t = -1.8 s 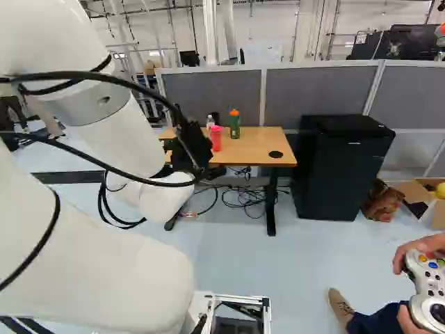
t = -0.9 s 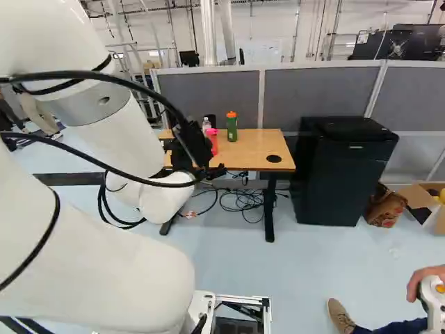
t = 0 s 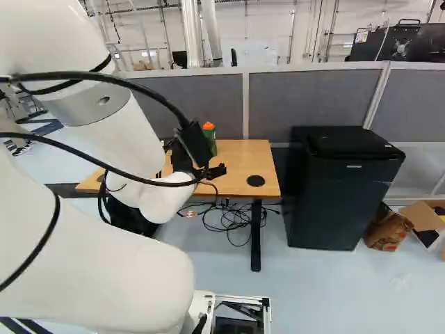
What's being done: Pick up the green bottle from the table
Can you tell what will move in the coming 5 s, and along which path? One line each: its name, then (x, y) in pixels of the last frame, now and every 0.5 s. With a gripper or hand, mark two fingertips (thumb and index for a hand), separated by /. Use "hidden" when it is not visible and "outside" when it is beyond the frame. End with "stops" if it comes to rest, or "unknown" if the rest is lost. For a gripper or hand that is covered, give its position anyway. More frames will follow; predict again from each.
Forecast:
green bottle with orange cap: (209, 139) (205, 142) (202, 144) hidden hidden hidden hidden hidden hidden hidden hidden
black robot gripper: (224, 168)/(183, 165) (227, 164)/(187, 161) (230, 159)/(191, 157) (229, 151)/(194, 150) (224, 145)/(192, 144) (220, 141)/(191, 141) (219, 141)/(191, 140) (216, 141)/(191, 140) (213, 141)/(192, 140) (210, 140)/(195, 140) (209, 138)/(196, 137)
human hand on the left: outside outside outside (413, 292)/(388, 304) (397, 266)/(383, 277) (402, 262)/(391, 275) (398, 272)/(380, 277) (400, 279)/(377, 283) (402, 286)/(375, 289) (409, 290)/(375, 292) (416, 287)/(374, 290)
human hand on the right: outside outside outside (425, 279)/(387, 285) (409, 254)/(377, 266) (412, 252)/(385, 266) (408, 251)/(385, 266) (411, 260)/(389, 261) (410, 265)/(394, 259) (405, 264)/(400, 260) (405, 262)/(399, 259)

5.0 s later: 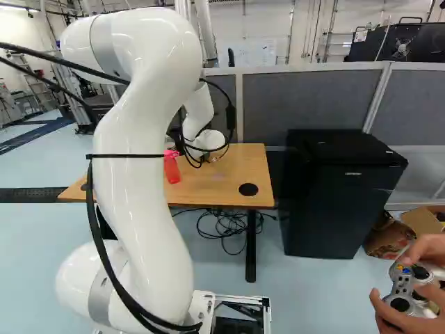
green bottle with orange cap: hidden hidden hidden hidden hidden hidden hidden (204, 140) (204, 150) (204, 162) (204, 168)
black robot gripper: (209, 138)/(196, 137) (209, 134)/(195, 134) (210, 130)/(195, 130) (211, 126)/(195, 125) (212, 124)/(195, 123) (212, 125)/(195, 124) (213, 129)/(195, 129) (213, 138)/(195, 137) (213, 148)/(194, 148) (214, 159)/(194, 158) (215, 165)/(194, 164)
human hand on the left: (416, 287)/(374, 290) (421, 280)/(375, 285) (427, 279)/(380, 284) (435, 283)/(388, 288) (442, 297)/(398, 287) (444, 304)/(399, 285) (444, 307)/(398, 285) (444, 308)/(400, 287) (444, 307)/(401, 285) stops
human hand on the right: (405, 262)/(399, 259) (410, 257)/(401, 250) (414, 254)/(402, 249) (418, 257)/(400, 256) (411, 259)/(397, 273) (411, 253)/(394, 274) (412, 249)/(392, 273) (418, 257)/(393, 273) (421, 258)/(392, 272) stops

